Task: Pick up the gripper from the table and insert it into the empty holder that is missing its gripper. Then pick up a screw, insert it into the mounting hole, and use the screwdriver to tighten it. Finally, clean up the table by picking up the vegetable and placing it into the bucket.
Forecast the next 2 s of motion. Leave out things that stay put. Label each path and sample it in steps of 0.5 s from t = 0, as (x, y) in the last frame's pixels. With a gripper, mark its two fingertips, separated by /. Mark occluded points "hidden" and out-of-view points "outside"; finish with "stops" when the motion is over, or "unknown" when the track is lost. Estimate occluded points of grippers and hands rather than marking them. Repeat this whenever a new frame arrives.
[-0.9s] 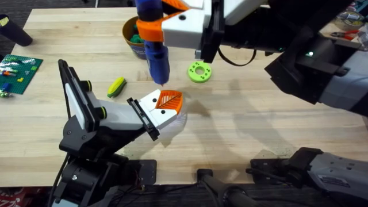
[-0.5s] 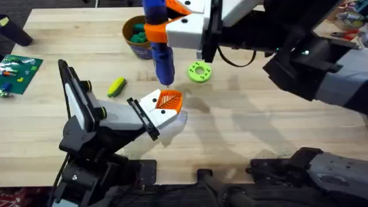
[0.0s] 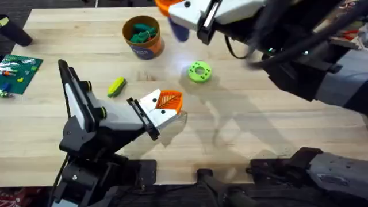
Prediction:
blue electric screwdriver: (172, 10) (202, 25) hidden hidden hidden
right gripper: (156, 3)/(166, 0) (200, 30)/(202, 20) (214, 44)/(216, 32) (222, 55)/(227, 33) (223, 59)/(229, 25)

